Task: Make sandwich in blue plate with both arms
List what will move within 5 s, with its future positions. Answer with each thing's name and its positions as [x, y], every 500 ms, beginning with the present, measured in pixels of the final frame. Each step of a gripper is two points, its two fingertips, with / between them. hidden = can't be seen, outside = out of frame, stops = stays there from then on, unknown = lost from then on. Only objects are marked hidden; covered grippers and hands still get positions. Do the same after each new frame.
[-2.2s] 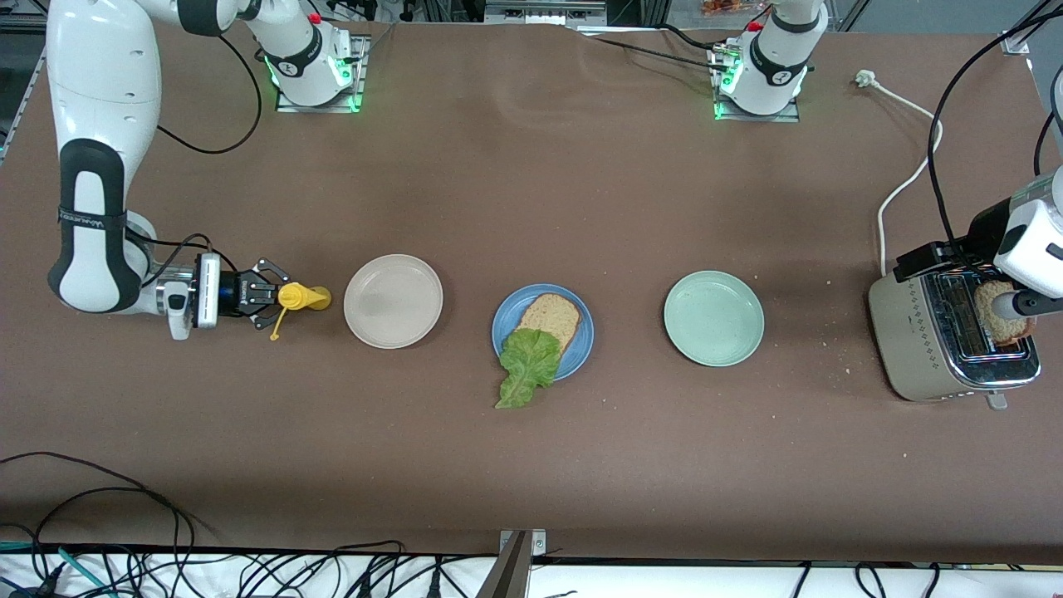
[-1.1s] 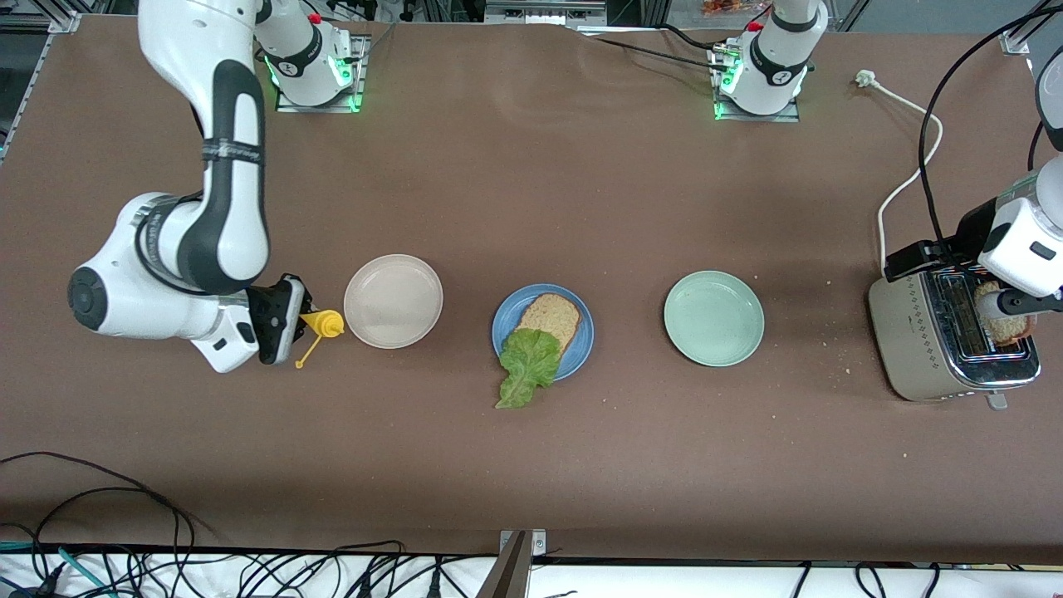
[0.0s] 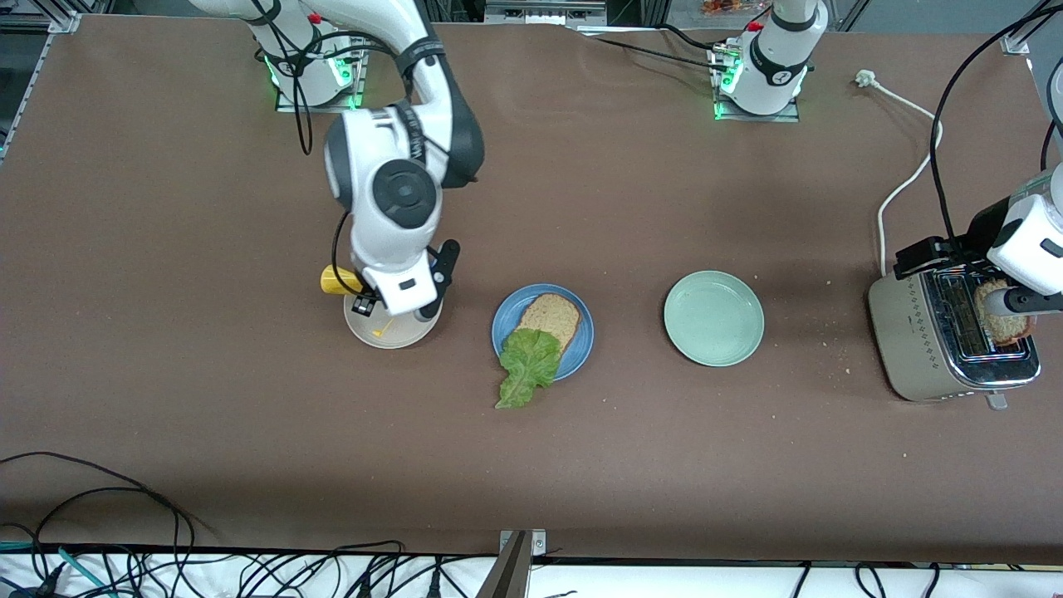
yellow mustard bottle: [349, 284] [386, 283] [424, 282] [444, 284] [422, 298] [376, 329] [339, 344] [303, 323] [299, 301] [302, 295] [309, 296]
robot's left gripper: [899, 272]/[963, 266] [899, 272]/[963, 266] [899, 272]/[963, 266] [899, 271]/[963, 266] [900, 271]/[964, 266] [908, 272]/[971, 265] [920, 272]/[982, 264] [997, 266]/[1057, 253] [1015, 273]/outside [1008, 281]/[1057, 269] [997, 293]/[1041, 282]
robot's right gripper: [369, 293]/[370, 291] [393, 287]/[394, 286] [440, 289]/[440, 288] [454, 289]/[454, 287] [429, 305]/[430, 303] [392, 326]/[393, 324] [334, 344]/[334, 341] [311, 329]/[311, 326] [309, 299]/[308, 297] [312, 293]/[312, 291] [320, 295]/[320, 293]

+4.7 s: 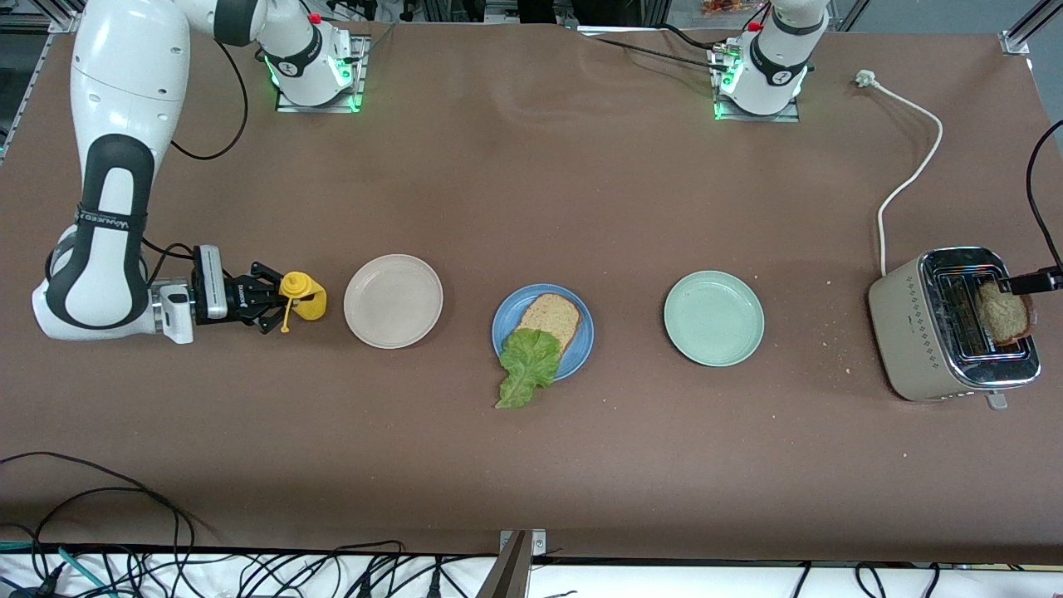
toasted bread slice: [1003, 312] [1003, 312] [1007, 314] [1013, 317] [1025, 306] [989, 294] [884, 300] [762, 325] [672, 358] [592, 375] [548, 362]
robot's left gripper: [1004, 285]/[1052, 274] [995, 293]/[1037, 283] [1005, 291]/[1014, 289] [1025, 296]/[1032, 294] [1059, 273]/outside [1023, 255]/[1027, 254] [896, 264]/[900, 262] [765, 299]/[767, 296] [670, 330]/[672, 326] [586, 349]/[588, 346] [534, 334]/[536, 331]
robot's right gripper: [313, 294]/[313, 292] [322, 295]/[322, 293] [323, 302]/[320, 285] [308, 317]/[304, 276] [260, 328]/[262, 283] [223, 327]/[220, 278] [207, 320]/[203, 274] [178, 300]/[196, 264] [163, 253]/[207, 233] [154, 213]/[211, 209] [79, 177]/[140, 178]

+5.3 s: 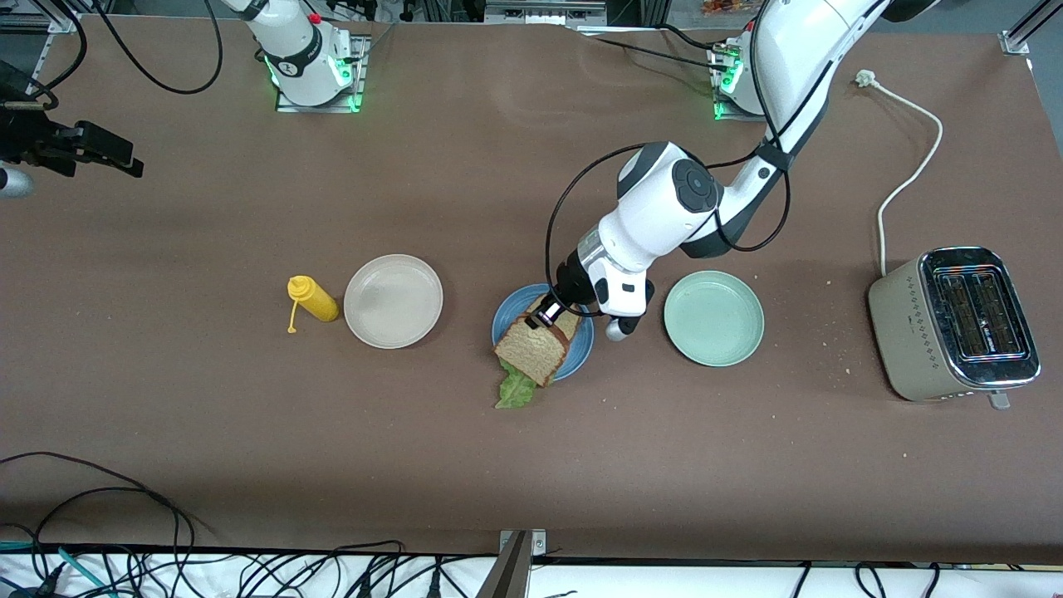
robot's left gripper: [528, 323]/[530, 320] [531, 327]/[533, 325] [527, 324]/[529, 322] [530, 326]/[532, 324] [540, 316]/[542, 313] [550, 311]/[553, 307] [546, 316]/[562, 298] [561, 310]/[589, 277] [644, 318]/[676, 282] [750, 314]/[791, 281] [832, 308]/[884, 287]
robot's right gripper: [75, 170]/[138, 171] [63, 190]/[128, 191] [74, 190]/[139, 192] [71, 188]/[137, 190] stops

